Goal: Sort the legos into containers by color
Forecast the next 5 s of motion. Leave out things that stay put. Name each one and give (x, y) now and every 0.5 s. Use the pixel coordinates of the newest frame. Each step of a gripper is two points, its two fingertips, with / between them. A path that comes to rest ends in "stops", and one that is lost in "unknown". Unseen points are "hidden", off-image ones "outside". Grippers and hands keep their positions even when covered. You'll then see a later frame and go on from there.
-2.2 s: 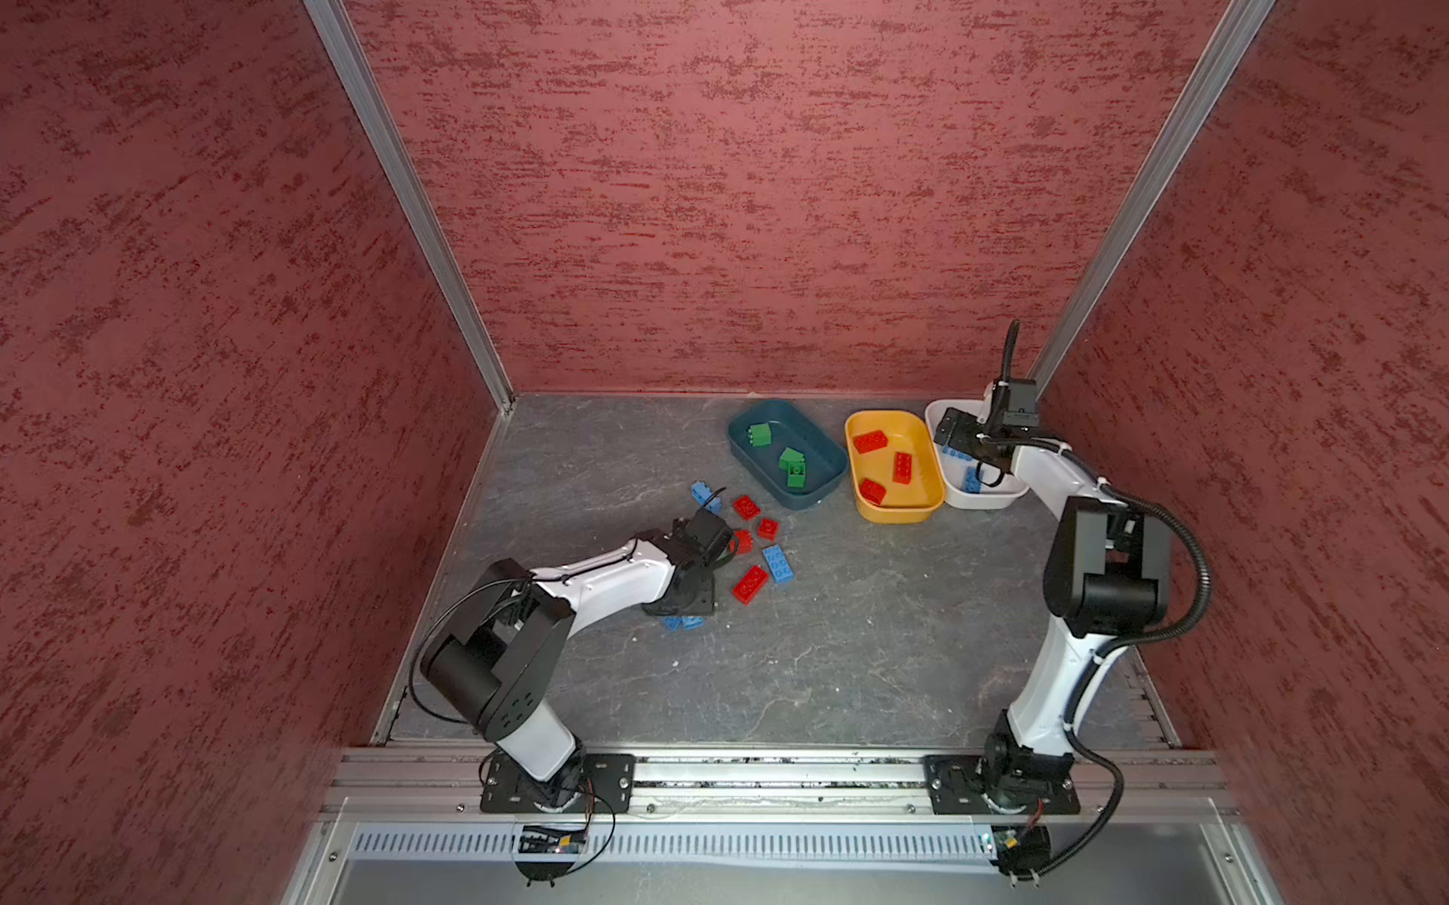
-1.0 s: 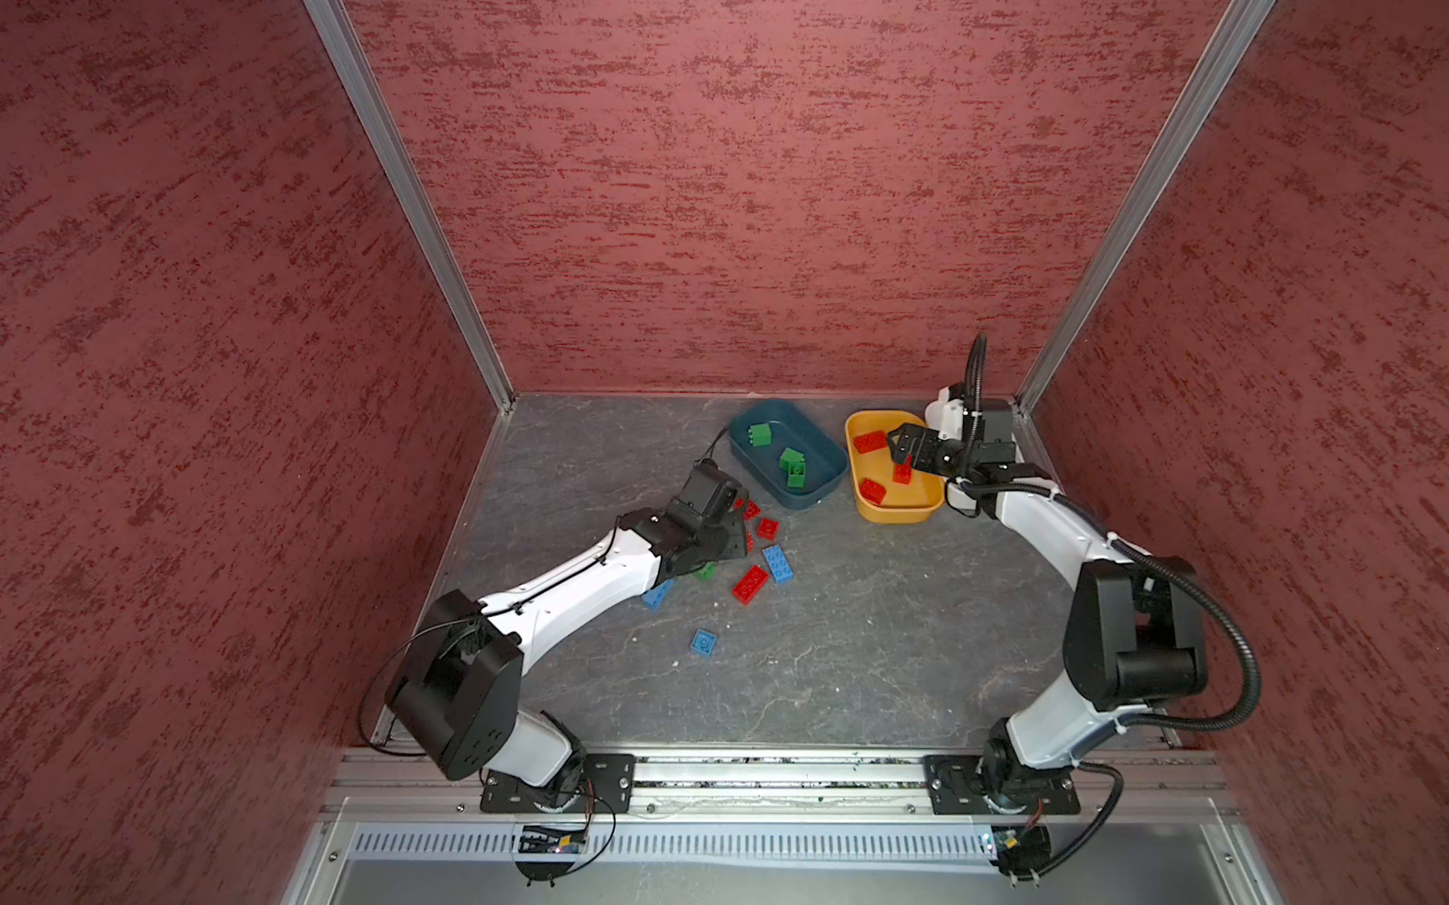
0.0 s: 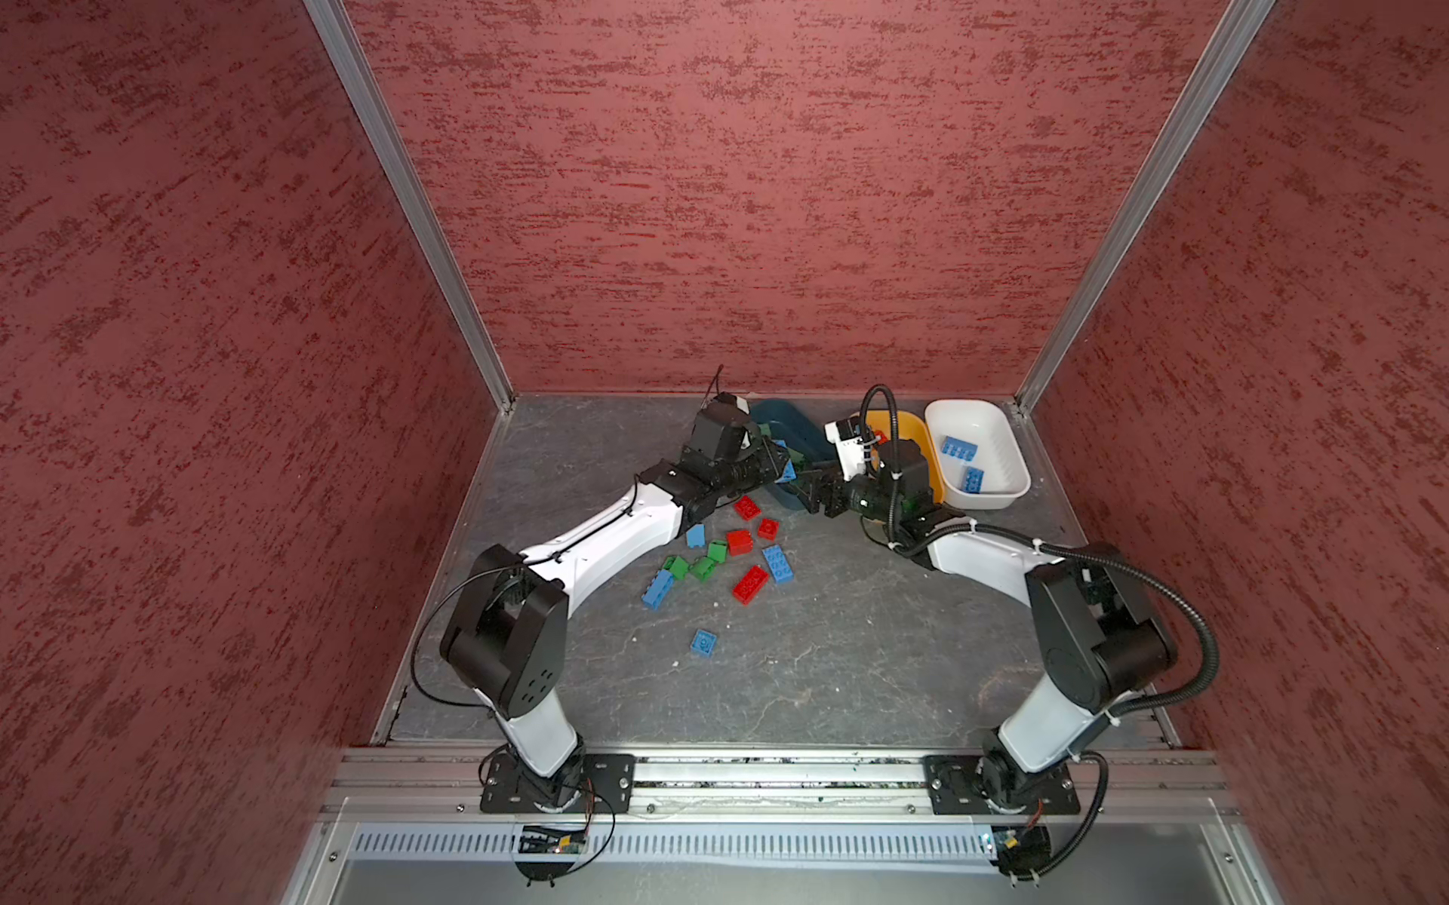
small blue brick: (788, 473) (781, 467) (798, 455) (884, 436) (953, 421) hidden (949, 455) stops
long blue brick: (777, 561) (777, 561) (777, 561) (777, 561) (777, 561) (777, 561) (777, 561) (777, 561) (777, 561) (907, 476) (952, 454)
robot's left gripper: (776, 457)/(786, 453) (770, 455)/(780, 451) (768, 450)/(779, 445) (722, 460)/(769, 446) (693, 480)/(742, 463) (689, 480)/(739, 464) (694, 484)/(743, 468) (685, 493)/(733, 474) (678, 496)/(726, 476) (674, 505)/(723, 489) (682, 505)/(732, 495)
robot's right gripper: (783, 480)/(810, 468) (759, 491)/(780, 475) (767, 469)/(777, 464) (893, 464)/(907, 466) (941, 439)/(956, 443) (933, 446)/(966, 453) (827, 488)/(858, 489) (767, 546)/(796, 538) (768, 558)/(783, 553) (872, 483)/(889, 483) (965, 458)/(981, 463)

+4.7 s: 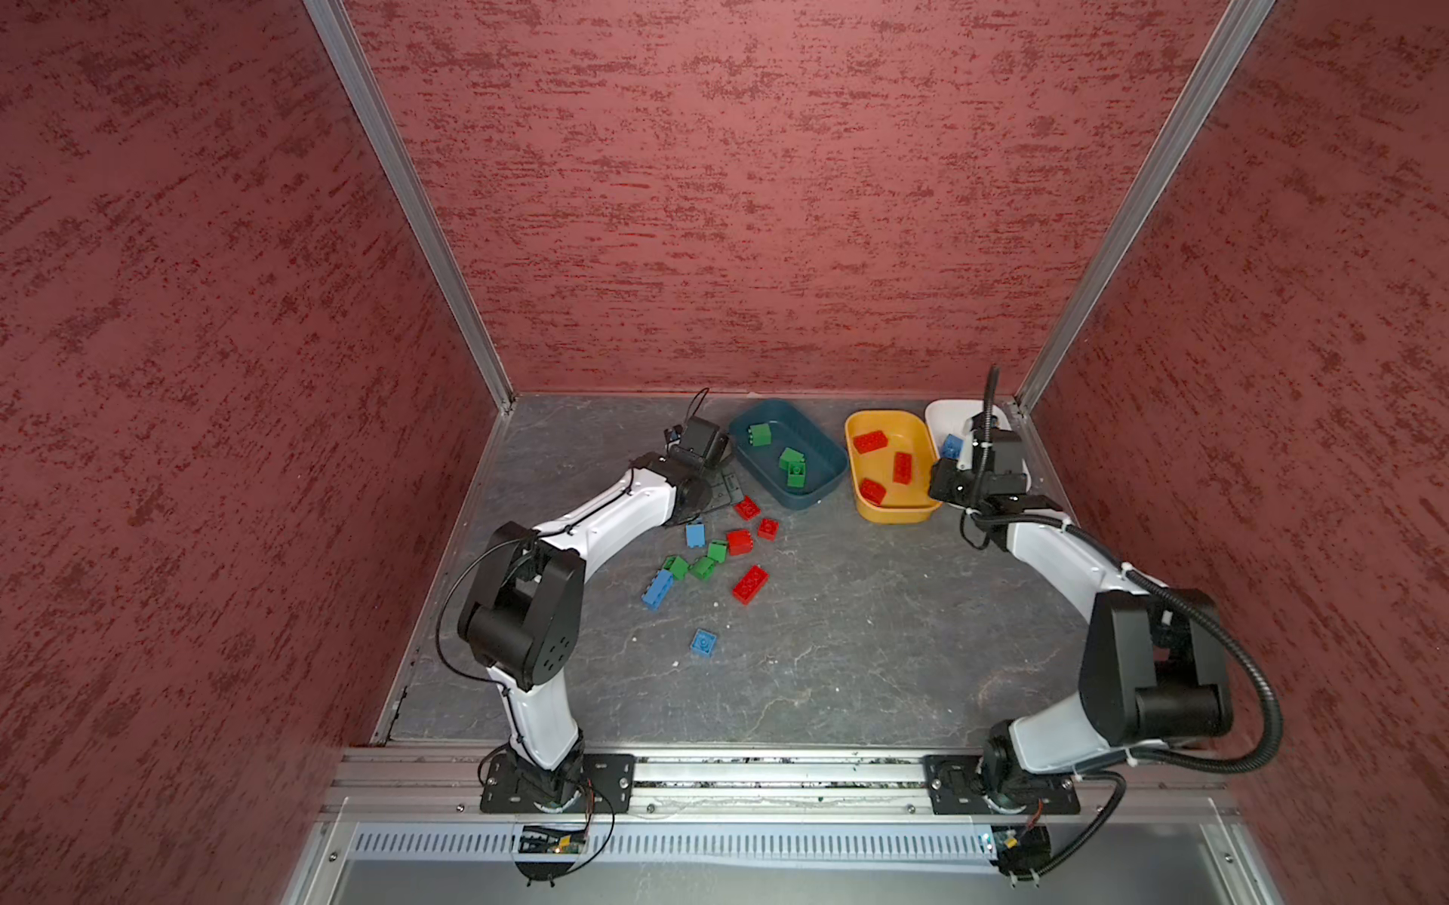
long blue brick: (951, 448) (953, 457) (960, 473) (962, 476) (962, 477) (962, 477) (962, 477) hidden hidden (962, 477) (962, 477)
green brick: (704, 566) (704, 566) (704, 566) (704, 566) (704, 572) (702, 579) hidden hidden hidden (761, 455) hidden
robot's left gripper: (678, 504)/(728, 490) (685, 511)/(737, 503) (680, 540)/(731, 541) (694, 552)/(730, 557) (694, 565)/(721, 574) (692, 572)/(719, 583) (694, 585)/(709, 591) (741, 512)/(757, 517) (783, 449)/(800, 450) (749, 444)/(794, 445) (678, 445)/(729, 437)
robot's right gripper: (931, 470)/(948, 474) (971, 455)/(987, 460) (967, 455)/(1001, 462) (927, 437)/(976, 452) (923, 436)/(970, 452) (923, 436)/(970, 452) (922, 437)/(969, 453) (882, 448)/(927, 458) (861, 452)/(904, 461) (802, 491)/(844, 486) (740, 597)/(773, 566)

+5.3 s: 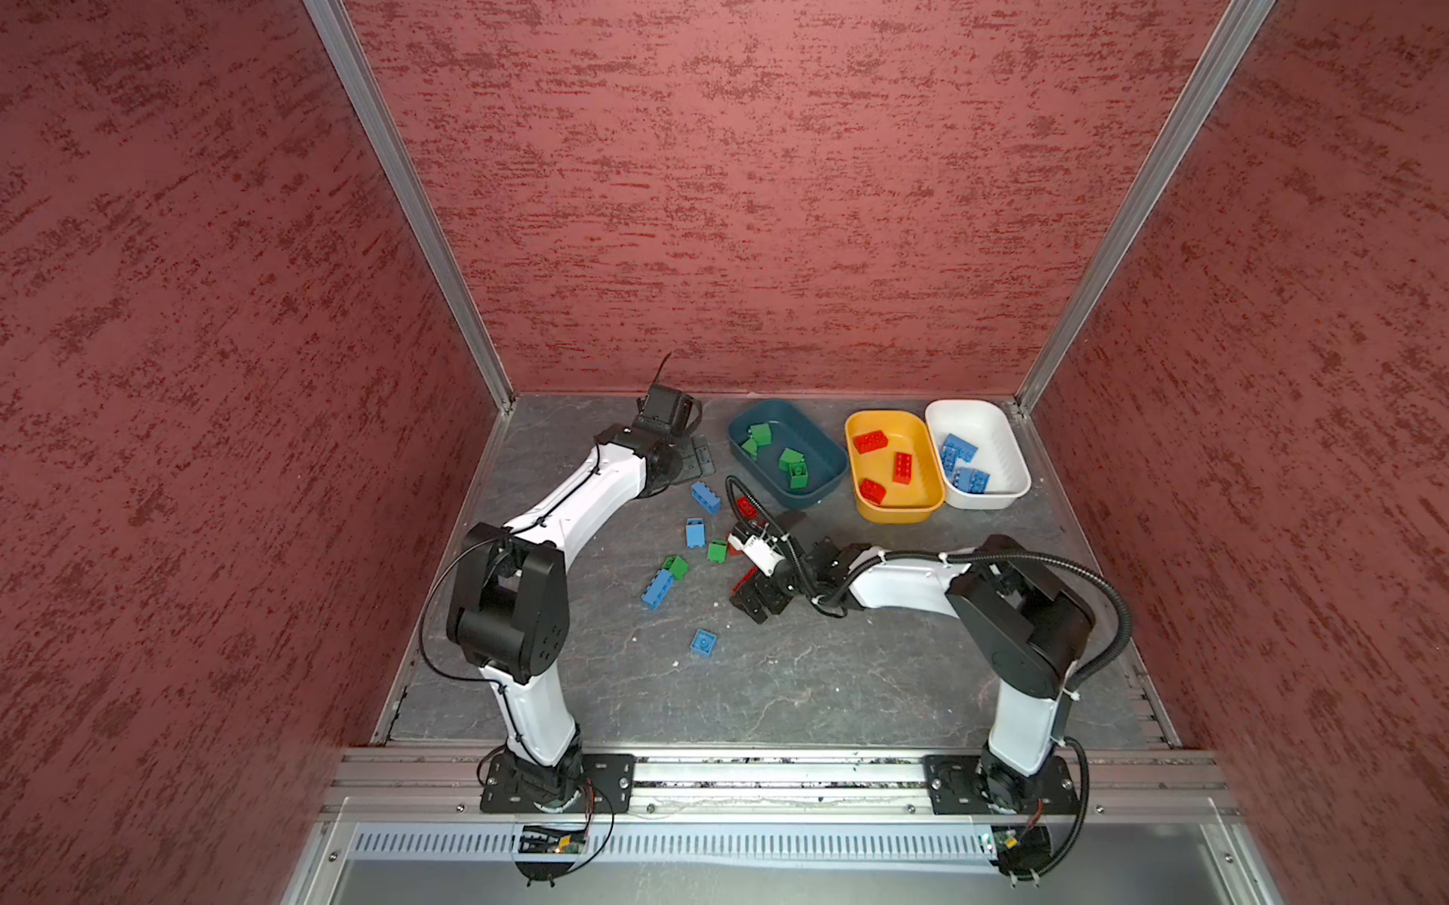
long red brick: (749, 584) (749, 584) (777, 548) (856, 493) (876, 471) (875, 473) (874, 475) (874, 475) (874, 475) hidden hidden
robot's left gripper: (649, 475)/(700, 463) (652, 479)/(702, 464) (656, 479)/(706, 464) (670, 481)/(720, 469) (693, 511)/(746, 509) (699, 532)/(734, 533) (700, 551)/(727, 554) (704, 552)/(727, 555) (710, 549)/(726, 552) (736, 491)/(752, 492) (784, 438)/(799, 437)
robot's right gripper: (732, 603)/(763, 567) (734, 601)/(757, 574) (761, 567)/(785, 545) (843, 490)/(874, 486) (874, 468)/(905, 472) (864, 458)/(909, 468) (870, 456)/(915, 468) (870, 457)/(915, 469) (861, 460)/(905, 470) (827, 464)/(872, 465) (815, 473)/(861, 471)

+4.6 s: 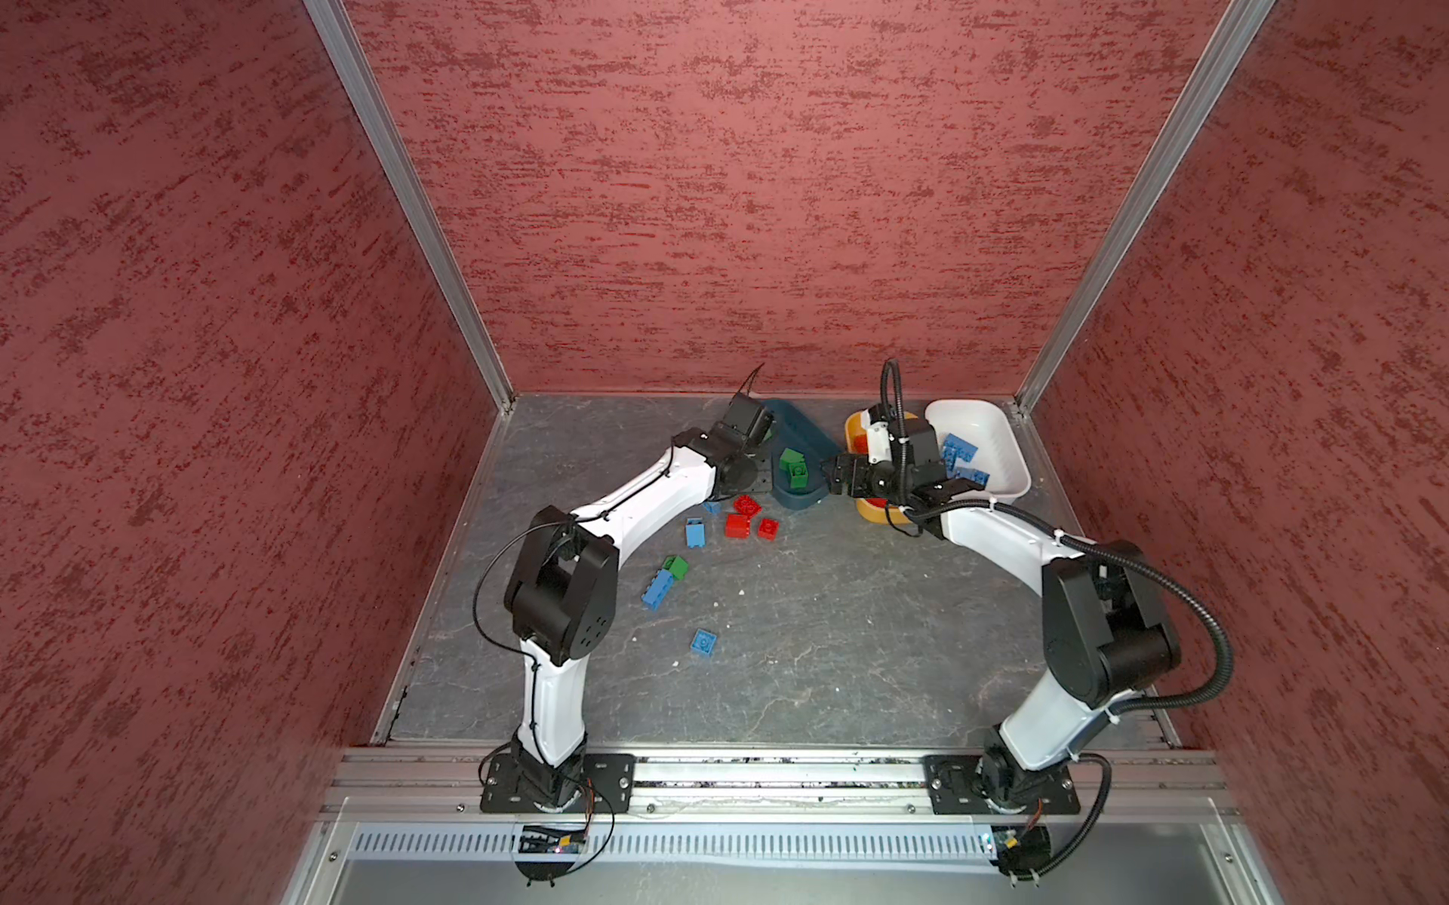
robot's left gripper: (744, 476)/(761, 476) (786, 438)/(801, 438) (764, 432)/(800, 429) (735, 428)/(783, 423) (673, 462)/(721, 450) (669, 468)/(717, 455) (666, 474)/(714, 461) (676, 477)/(725, 465) (682, 479)/(731, 468) (670, 495)/(719, 484) (665, 497)/(714, 485)
robot's right gripper: (822, 466)/(867, 466) (815, 477)/(861, 475) (800, 486)/(845, 482) (763, 523)/(799, 517) (755, 521)/(784, 517) (757, 530)/(782, 526) (760, 534)/(780, 530) (783, 532)/(798, 528) (762, 522)/(785, 515) (749, 516)/(778, 511) (749, 510)/(773, 502)

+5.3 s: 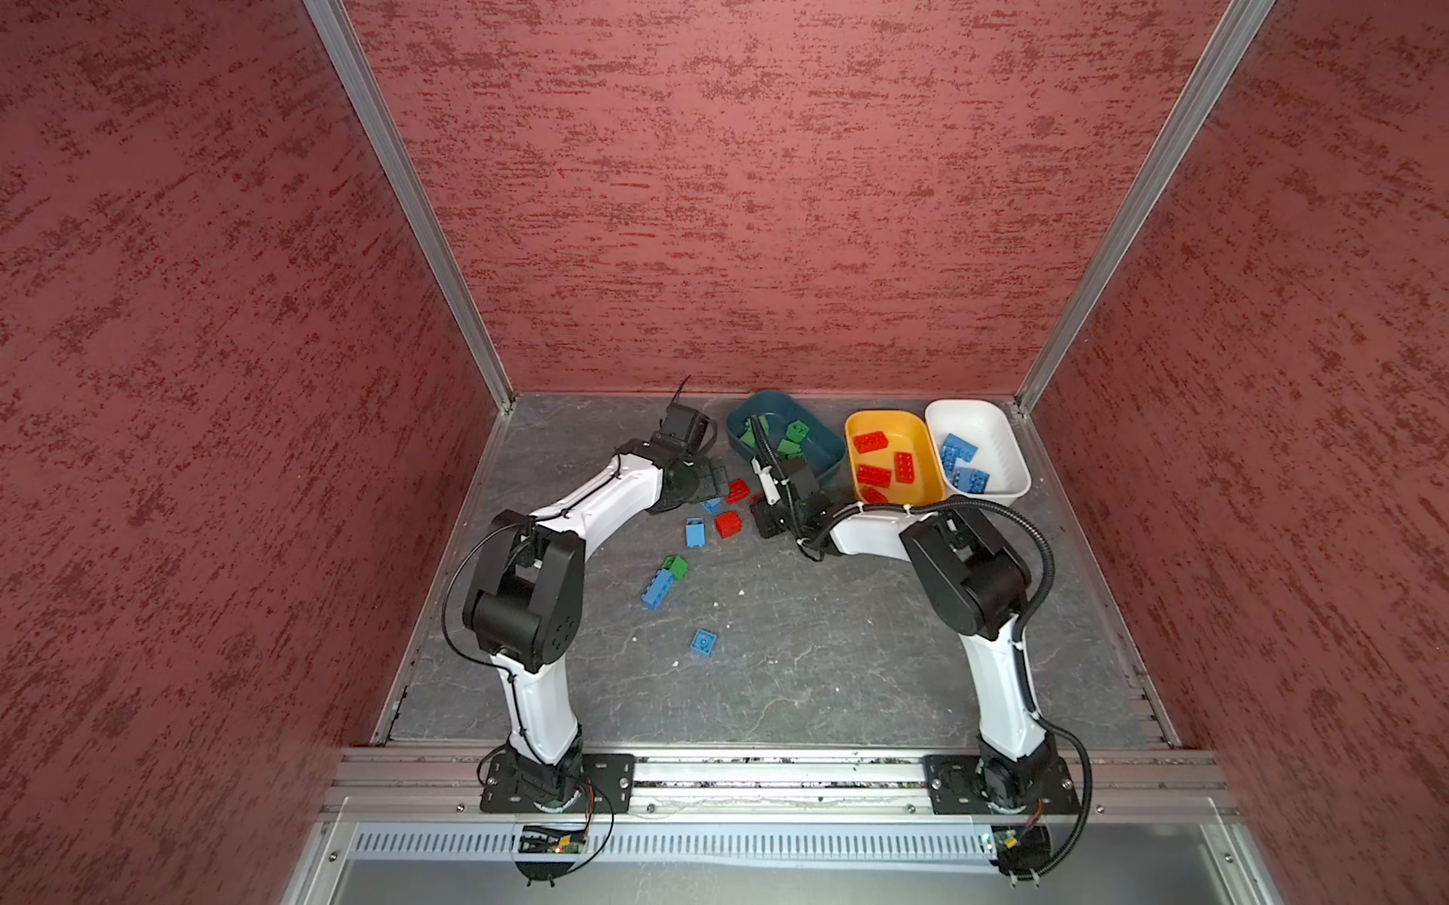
small red brick: (736, 491) hidden hidden hidden hidden (806, 491) (821, 490) (874, 476) (897, 481) hidden (903, 486)
robot's left gripper: (669, 494)/(718, 484) (693, 476)/(734, 489) (718, 479)/(744, 496) (728, 491)/(739, 498) (740, 503)/(752, 510) (798, 497)/(809, 507) (805, 491)/(815, 501) (771, 470)/(811, 495) (705, 507)/(755, 513) (682, 524)/(733, 519) (642, 526)/(693, 510)
robot's right gripper: (753, 510)/(768, 504) (785, 535)/(799, 528) (872, 487)/(888, 488) (875, 465)/(908, 476) (835, 477)/(863, 488) (799, 490)/(814, 504) (804, 488)/(809, 493) (853, 466)/(859, 473) (895, 452)/(904, 458) (864, 458)/(895, 469) (753, 491)/(785, 477)

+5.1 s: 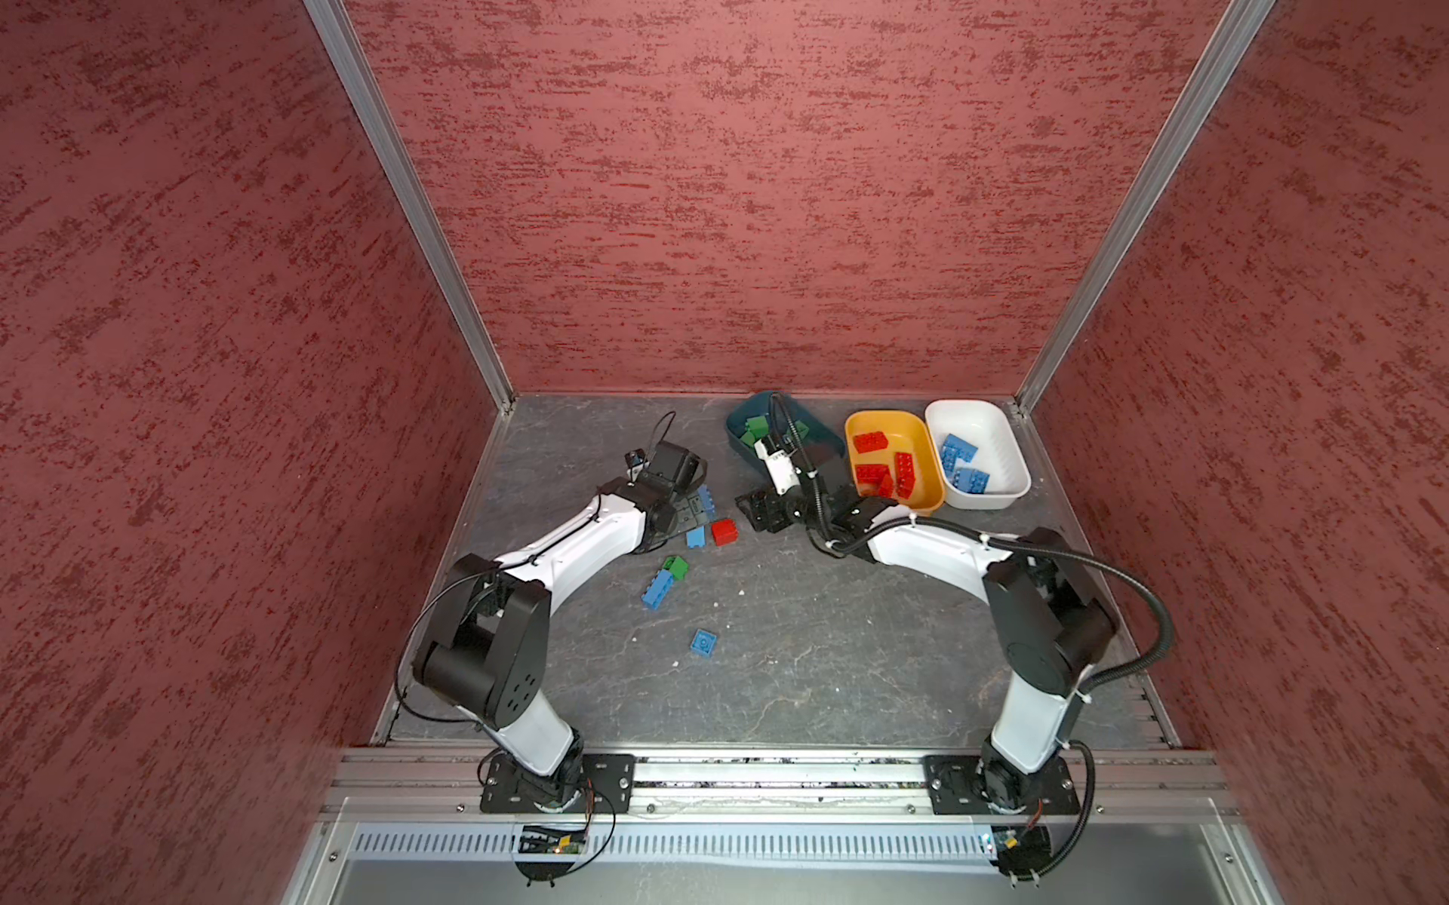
square red brick: (722, 532) hidden hidden hidden hidden (856, 481) (900, 480) (900, 494) (904, 497) (906, 498) hidden
robot's left gripper: (638, 530)/(688, 513) (620, 540)/(667, 513) (626, 536)/(672, 508) (635, 537)/(680, 510) (675, 515)/(724, 498) (695, 502)/(745, 491) (692, 504)/(742, 492) (690, 507)/(740, 495) (689, 511)/(739, 498) (681, 526)/(731, 512) (687, 573)/(732, 560)
robot's right gripper: (739, 500)/(772, 486) (713, 530)/(747, 517) (711, 533)/(739, 523) (714, 535)/(733, 526) (755, 528)/(776, 520) (866, 468)/(887, 469) (890, 470)/(910, 474) (885, 470)/(918, 478) (881, 460)/(928, 473) (834, 460)/(883, 465) (816, 457)/(864, 457)

